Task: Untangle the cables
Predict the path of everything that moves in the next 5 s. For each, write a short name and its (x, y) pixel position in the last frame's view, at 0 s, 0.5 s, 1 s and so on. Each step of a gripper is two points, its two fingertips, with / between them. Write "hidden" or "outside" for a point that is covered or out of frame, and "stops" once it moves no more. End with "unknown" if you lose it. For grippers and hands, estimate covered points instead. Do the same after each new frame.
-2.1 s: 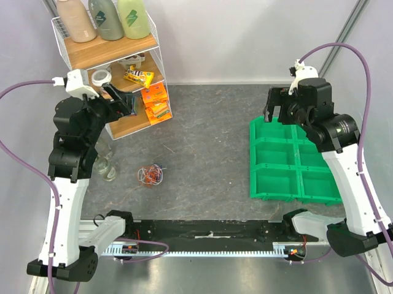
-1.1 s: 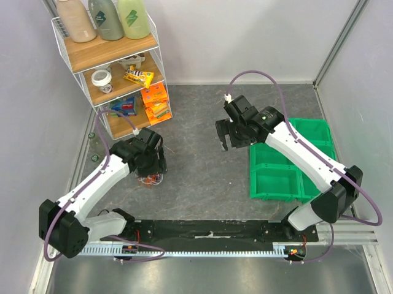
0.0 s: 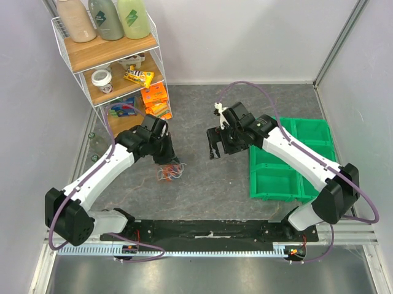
white cable: (171, 171) (197, 173) (204, 174) (203, 169) (210, 155) (207, 156) (198, 156) (190, 153) (198, 157) (212, 167) (212, 164)
orange cable: (171, 168) (196, 168) (200, 167) (198, 159) (201, 145) (200, 144) (196, 137) (197, 121) (204, 122) (210, 127) (222, 113)
orange cable: (167, 174) (192, 175) (195, 175) (195, 173) (203, 156) (203, 161) (195, 165) (186, 162) (192, 162) (206, 170) (200, 173)
light blue cable: (173, 170) (199, 174) (202, 176) (203, 172) (209, 156) (207, 156) (198, 159) (191, 160) (201, 168) (222, 178) (218, 172)
dark blue cable: (174, 166) (199, 167) (201, 168) (200, 162) (205, 150) (203, 147) (194, 142) (189, 135) (199, 141) (211, 152) (212, 148)
robot's left gripper: (178, 162)/(178, 162) (196, 155)/(196, 155) (198, 148)/(199, 148) (177, 159)/(186, 154) (188, 166)/(201, 159) (188, 164)/(199, 158) (193, 157)/(193, 157) (185, 159)/(185, 159) (169, 162)/(180, 158) (193, 151)/(201, 148) (184, 156)/(184, 156)
robot's right gripper: (210, 158)/(229, 152) (197, 163)/(205, 156) (195, 157)/(195, 157) (196, 150)/(196, 150) (189, 135)/(189, 135) (190, 133)/(190, 133) (188, 111)/(188, 111) (197, 90)/(197, 90) (205, 95)/(205, 95) (195, 101)/(195, 101) (204, 72)/(204, 72)

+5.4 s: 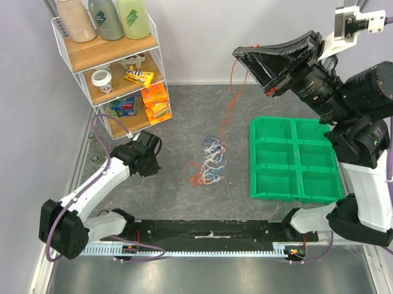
white cable: (212, 162) (226, 179) (212, 176) (209, 178) (206, 179) (207, 177) (205, 177) (196, 180) (187, 181) (185, 178) (185, 178)
orange cable: (232, 102) (226, 135) (208, 130) (206, 127) (205, 125) (205, 124) (203, 122) (223, 107) (251, 97) (198, 125) (219, 137)
orange cable: (195, 175) (221, 203) (218, 198) (214, 202) (210, 202) (209, 200) (209, 200) (204, 196) (198, 192) stops
light blue cable: (216, 168) (227, 181) (212, 168) (212, 166) (207, 167) (209, 164) (206, 160) (221, 160) (250, 157) (194, 160) (178, 159)
dark blue cable: (212, 146) (228, 166) (212, 164) (211, 165) (207, 167) (208, 164) (204, 164) (189, 170) (176, 173) (181, 175) (181, 175)
robot's left gripper: (155, 172)/(155, 172) (159, 137)/(164, 136) (196, 151)/(207, 149) (208, 165)/(218, 164) (187, 155)/(200, 154) (192, 160)/(201, 159) (202, 166)/(203, 166) (181, 178)/(181, 178) (162, 177)/(162, 177) (158, 146)/(176, 143) (187, 125)/(203, 126)
robot's right gripper: (236, 47)/(236, 47) (205, 114)/(205, 114) (194, 103)/(194, 103) (193, 79)/(193, 79) (193, 91)/(193, 91) (195, 90)/(195, 90) (195, 91)/(195, 91) (232, 42)/(232, 42) (250, 18)/(250, 18) (203, 81)/(203, 81) (200, 93)/(200, 93)

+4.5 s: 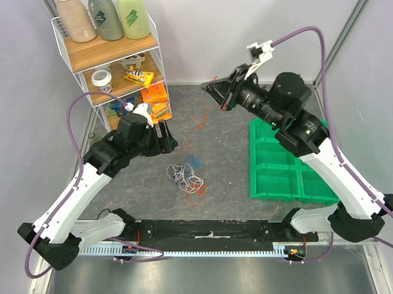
orange cable: (196, 126) (219, 137) (207, 134) (211, 128) (209, 130) (198, 134) (196, 146) (199, 151) (223, 142) (258, 130) (263, 136)
light blue cable: (193, 160) (178, 159) stops
robot's left gripper: (159, 146)/(177, 143) (189, 124)/(204, 125) (215, 114)/(222, 116) (190, 130)/(203, 129) (207, 122)/(219, 127) (209, 120)/(209, 120) (203, 131)/(203, 131) (201, 130)/(201, 130) (189, 139)/(200, 124) (177, 146)/(191, 139) (169, 149)/(185, 148)
robot's right gripper: (203, 83)/(203, 83) (200, 93)/(200, 93) (200, 93)/(200, 93) (204, 89)/(204, 89) (204, 90)/(204, 90) (211, 104)/(226, 99) (198, 144)/(212, 133) (191, 143)/(192, 143) (215, 132)/(215, 132) (256, 125)/(256, 125) (271, 122)/(271, 122)

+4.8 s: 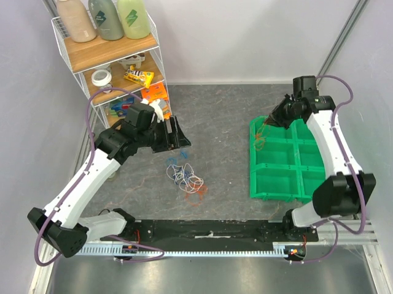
orange cable: (260, 137) (267, 132) (261, 123) (269, 119) (281, 125) (272, 131) stops
orange cable: (196, 194) (196, 194) (196, 194) (196, 194) (196, 194) (196, 194) (196, 194) (196, 194) (196, 194) (197, 192) (202, 183)
robot's left gripper: (174, 147)/(189, 143) (166, 149)/(181, 148) (167, 146)/(182, 145) (171, 144)/(186, 143) (169, 144)/(185, 143) (168, 144)/(184, 142) (171, 156)/(188, 154) (174, 178)/(189, 174) (177, 182)/(192, 178) (179, 180)/(194, 176) (183, 176)/(183, 176)
robot's right gripper: (265, 122)/(265, 122) (285, 122)/(285, 122) (263, 112)/(263, 112) (270, 108)/(270, 108) (291, 112)/(291, 112) (276, 126)/(276, 126) (272, 128)/(280, 131) (226, 141)/(241, 137) (204, 197)/(211, 186) (206, 188)/(206, 188) (210, 179)/(210, 179)

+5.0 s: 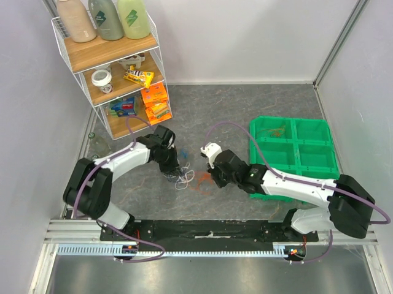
white cable: (181, 177) (161, 160) (162, 165) (168, 169) stops
orange cable: (203, 182) (218, 154) (203, 160) (195, 163) (193, 162) (193, 159) (196, 159) (202, 153) (204, 148) (207, 147) (217, 152)
dark blue cable: (174, 174) (157, 161) (160, 165) (164, 166) stops
robot's left gripper: (180, 174)/(180, 174) (156, 157)/(156, 157) (154, 160)/(163, 157) (175, 160)/(188, 158) (179, 163)/(192, 162) (185, 164)/(186, 164) (191, 161)/(191, 161) (197, 153)/(197, 153) (201, 148)/(201, 148) (203, 146)/(203, 146) (194, 152)/(197, 151)
robot's right gripper: (212, 176)/(212, 176) (225, 155)/(225, 155) (210, 159)/(210, 159) (199, 160)/(199, 160) (198, 157)/(198, 157) (197, 157)/(197, 157) (202, 153)/(214, 149) (210, 160)/(222, 163) (212, 153)/(222, 160) (212, 153)/(215, 156) (225, 137)/(225, 137)

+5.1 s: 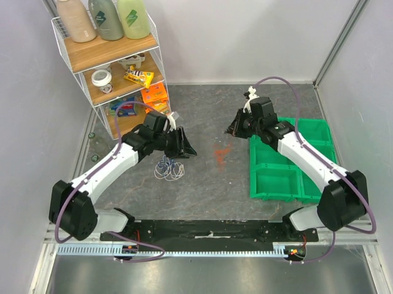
orange cable: (222, 154) (230, 156) (225, 156) (217, 156) (214, 145) (206, 141) (201, 151) (203, 156) (200, 147) (187, 134) (153, 137)
robot's left gripper: (190, 156)/(196, 154) (200, 154)/(206, 152) (209, 156)/(214, 154) (214, 156)/(214, 156) (201, 140)/(201, 140) (192, 146)/(192, 146) (188, 152)/(188, 152) (189, 150)/(189, 150) (192, 144)/(192, 144) (158, 121)/(158, 121) (161, 114)/(161, 114)
robot's right gripper: (226, 132)/(226, 132) (219, 134)/(219, 134) (213, 133)/(213, 133) (213, 133)/(213, 133) (248, 124)/(248, 124) (243, 120)/(243, 120) (218, 135)/(231, 129) (203, 153)/(214, 144) (200, 146)/(207, 142) (237, 131)/(249, 130) (222, 129)/(234, 127)

